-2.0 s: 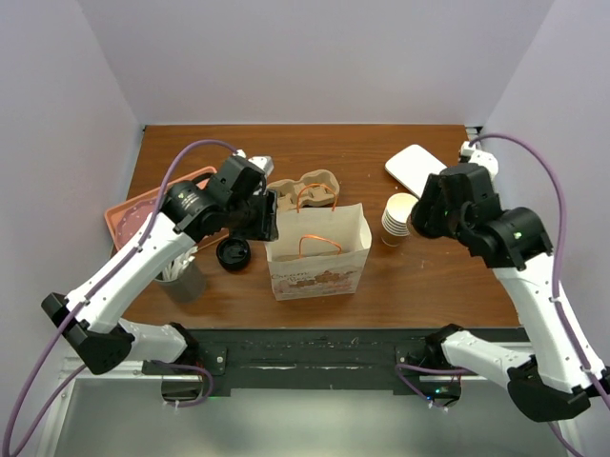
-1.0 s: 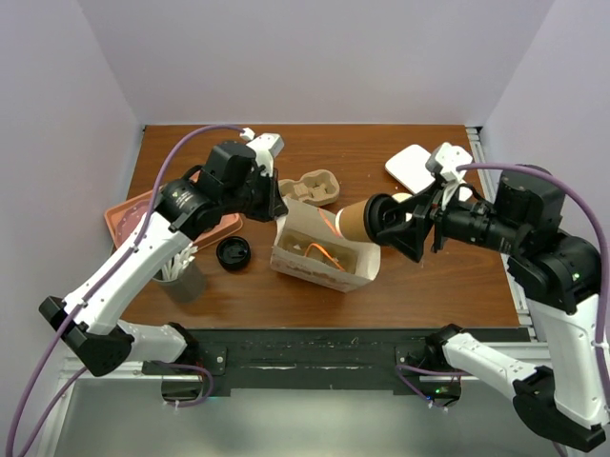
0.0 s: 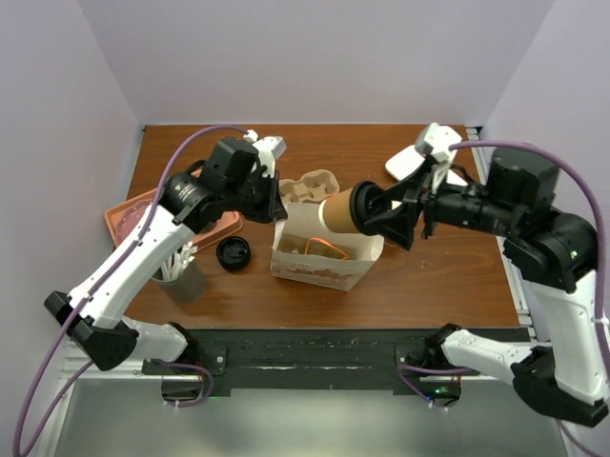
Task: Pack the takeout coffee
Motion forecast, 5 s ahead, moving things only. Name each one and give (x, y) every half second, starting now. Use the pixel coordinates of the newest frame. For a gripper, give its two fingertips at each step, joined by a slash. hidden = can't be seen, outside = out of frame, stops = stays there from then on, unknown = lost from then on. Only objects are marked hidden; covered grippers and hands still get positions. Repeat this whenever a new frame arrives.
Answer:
paper bag with orange handles: (326, 247) (321, 253) (315, 263) (314, 268) (318, 263) (319, 261) (319, 265) stops
brown coffee cup with black lid: (351, 210) (326, 235) hidden hidden hidden hidden hidden hidden hidden hidden hidden
robot's left gripper: (286, 215)/(286, 215) (283, 219)/(283, 219) (277, 230)/(277, 230) (270, 233)/(270, 233) (275, 245)/(275, 245) (279, 237)/(279, 237) (267, 243)/(278, 251) (275, 250)/(275, 250) stops
robot's right gripper: (365, 221)/(379, 194) (327, 244)/(343, 215) (309, 279)/(322, 248) (311, 285)/(323, 255) (320, 270)/(335, 242) (324, 274)/(335, 246) (321, 281)/(333, 253) (320, 279)/(331, 252) (329, 276)/(339, 249) (337, 274)/(346, 248) (336, 276)/(343, 249)

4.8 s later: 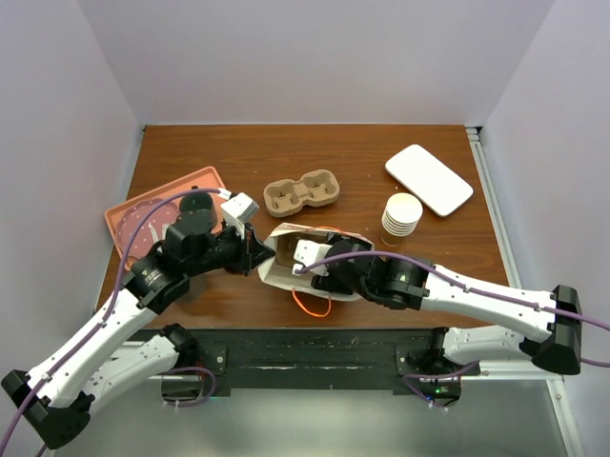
robot's left gripper: (274, 250)/(274, 250) (276, 252)/(276, 252) (274, 256)/(274, 256) (275, 253)/(275, 253) (271, 239)/(281, 249) (269, 258)/(278, 267) (276, 250)/(276, 250) (276, 256)/(276, 256) stops
robot's right gripper: (336, 271)/(344, 245) (337, 278)/(343, 251) (339, 273)/(344, 247) (340, 278)/(344, 251) (340, 278)/(343, 252) (337, 276)/(341, 250) (332, 267)/(337, 241) (334, 267)/(339, 241) (333, 262)/(338, 237) (327, 256)/(332, 231) (328, 258)/(333, 234)

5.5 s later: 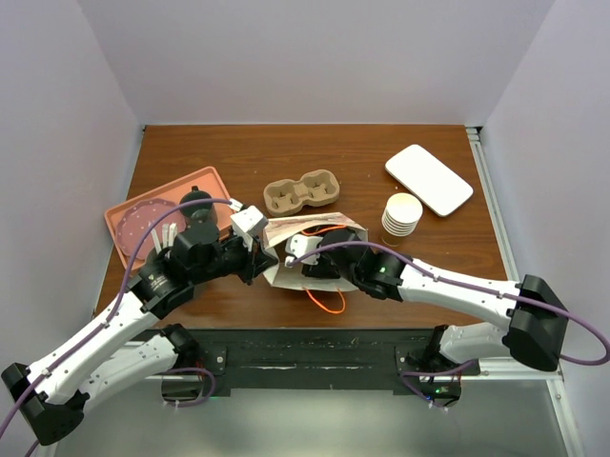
paper bag with orange handles: (315, 252) (314, 252) (314, 252) (314, 253) (316, 253) (318, 251) (322, 246) (325, 239) stops
robot's left gripper: (277, 259)/(277, 259) (277, 259)/(277, 259) (277, 259)/(277, 259) (277, 259)/(277, 259) (279, 258)/(279, 258) (282, 253)/(282, 253) (285, 252)/(285, 252) (288, 252)/(288, 252) (291, 253)/(291, 253) (293, 242)/(296, 245) (291, 235)/(297, 240)
robot's right gripper: (323, 256)/(329, 231) (321, 256)/(328, 232) (320, 255)/(329, 231) (318, 257)/(329, 229) (319, 258)/(332, 226) (323, 255)/(336, 224) (326, 252)/(340, 220) (329, 250)/(344, 219) (325, 244)/(344, 214) (327, 245)/(348, 218) (329, 246)/(348, 220)

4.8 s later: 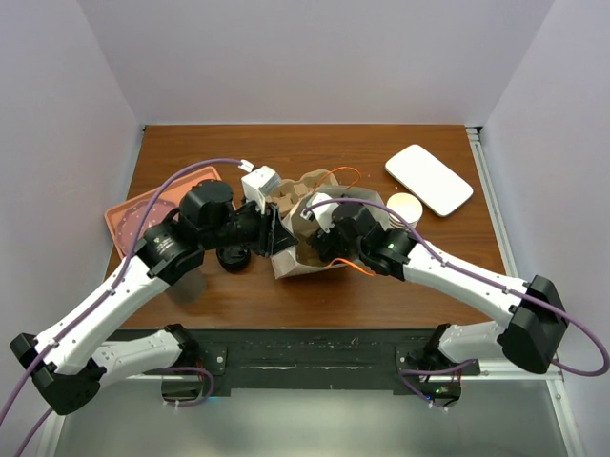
robot's left gripper: (292, 235)/(298, 240) (290, 235)/(296, 239) (288, 234)/(295, 238) (282, 223)/(292, 229) (261, 203)/(285, 215) (242, 189)/(275, 204) (215, 197)/(251, 206) (184, 209)/(223, 210) (182, 240)/(206, 236) (159, 234)/(175, 228) (147, 237)/(163, 232)
robot's right gripper: (328, 245)/(348, 219) (331, 249)/(348, 225) (328, 246)/(348, 219) (323, 234)/(345, 207) (326, 210)/(356, 186) (351, 181)/(391, 171) (404, 213)/(443, 213) (399, 240)/(436, 239) (405, 248)/(440, 247) (408, 250)/(442, 249) (411, 252)/(445, 252)

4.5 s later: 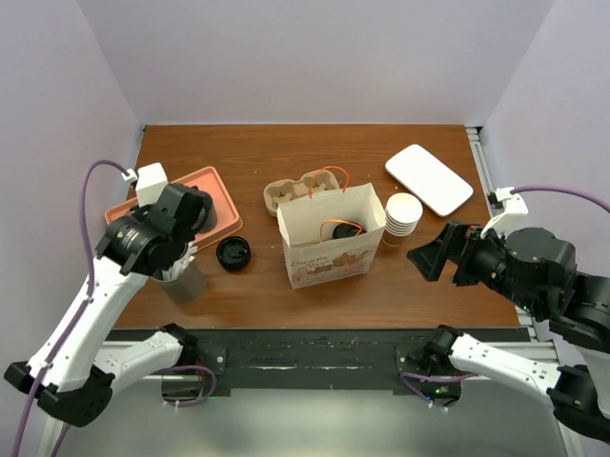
white wrapped straw: (175, 265) (175, 265) (175, 265) (175, 265) (175, 265) (175, 263) (174, 252) (187, 223) (229, 179) (282, 182) (306, 204)
robot's left gripper: (159, 234)/(176, 228) (147, 237)/(162, 231) (148, 241)/(161, 237) (150, 239)/(160, 235) (150, 241)/(156, 239) (153, 239)/(154, 239) (148, 224)/(149, 224) (124, 187)/(125, 187) (166, 134)/(167, 134) (263, 148)/(264, 148) (278, 178)/(281, 179)
robot's right gripper: (408, 250)/(442, 249) (411, 252)/(445, 252) (410, 252)/(445, 252) (413, 252)/(448, 252) (416, 252)/(452, 252) (416, 252)/(452, 252) (416, 251)/(451, 251) (409, 243)/(446, 242) (405, 225)/(443, 222) (409, 226)/(447, 223) (410, 229)/(448, 228)

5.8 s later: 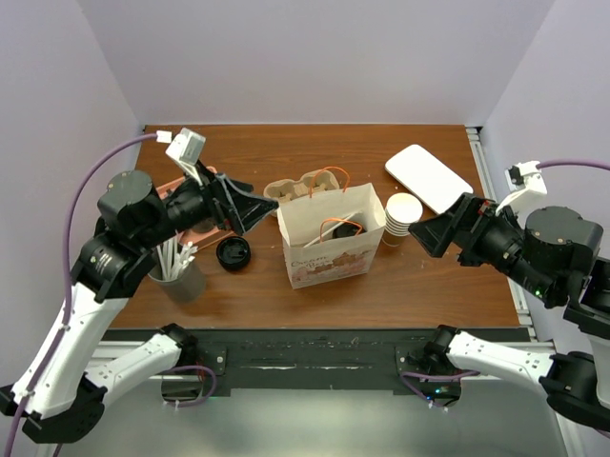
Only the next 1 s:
robot's left gripper: (253, 186)/(276, 200) (247, 197)/(269, 211) (245, 197)/(269, 211)

